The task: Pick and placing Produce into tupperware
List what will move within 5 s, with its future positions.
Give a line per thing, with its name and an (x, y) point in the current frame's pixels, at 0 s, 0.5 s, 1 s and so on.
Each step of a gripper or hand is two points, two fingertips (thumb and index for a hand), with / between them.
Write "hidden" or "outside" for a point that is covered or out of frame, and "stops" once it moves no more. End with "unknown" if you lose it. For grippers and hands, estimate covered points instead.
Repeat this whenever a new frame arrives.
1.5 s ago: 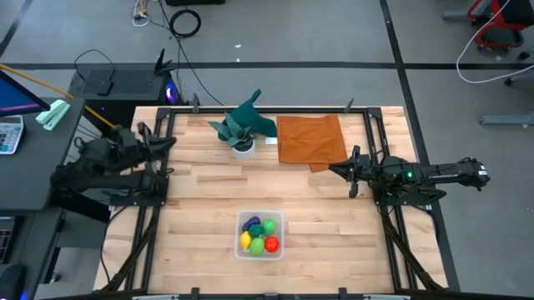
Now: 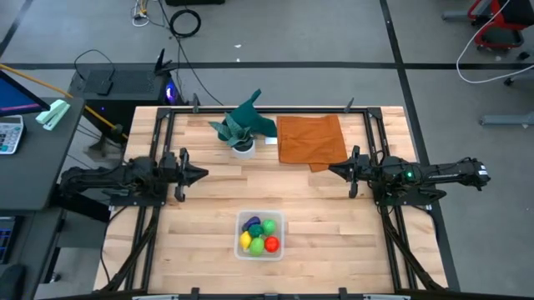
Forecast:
human hand: outside outside outside outside outside outside outside outside (1, 258)/(13, 249) (1, 265)/(16, 257) (1, 273)/(18, 265)
robot's right gripper: (329, 167)/(329, 167) (329, 167)/(329, 167) (329, 167)/(329, 167) (329, 167)/(329, 167) (330, 187)/(330, 187) stops

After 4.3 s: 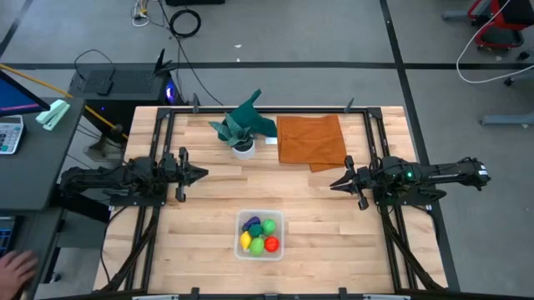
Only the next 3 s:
human hand: (1, 261)/(15, 252) (1, 272)/(18, 264) (1, 276)/(18, 267) (0, 280)/(16, 268) (0, 283)/(15, 270) stops

